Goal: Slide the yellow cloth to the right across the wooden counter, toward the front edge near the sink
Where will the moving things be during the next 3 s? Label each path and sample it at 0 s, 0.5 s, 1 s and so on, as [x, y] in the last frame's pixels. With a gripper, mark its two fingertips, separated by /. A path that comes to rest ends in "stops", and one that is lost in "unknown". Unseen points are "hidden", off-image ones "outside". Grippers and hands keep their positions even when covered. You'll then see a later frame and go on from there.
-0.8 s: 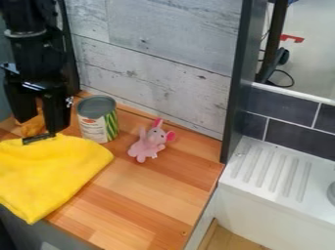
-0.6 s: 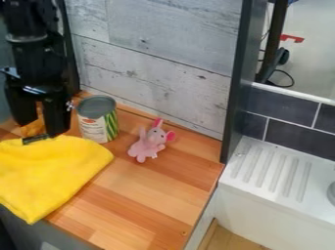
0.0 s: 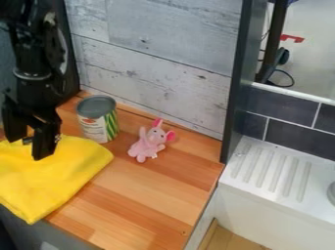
yellow cloth: [41, 171] [43, 172] [54, 178] [73, 188] [116, 214] [122, 215] [120, 214]
black robot gripper: [18, 139]/[40, 158] [21, 157]/[42, 177] [35, 170]/[56, 189] [57, 184]/[78, 202] [98, 213]/[120, 233] [99, 206]/[125, 224] [71, 173]/[101, 188]

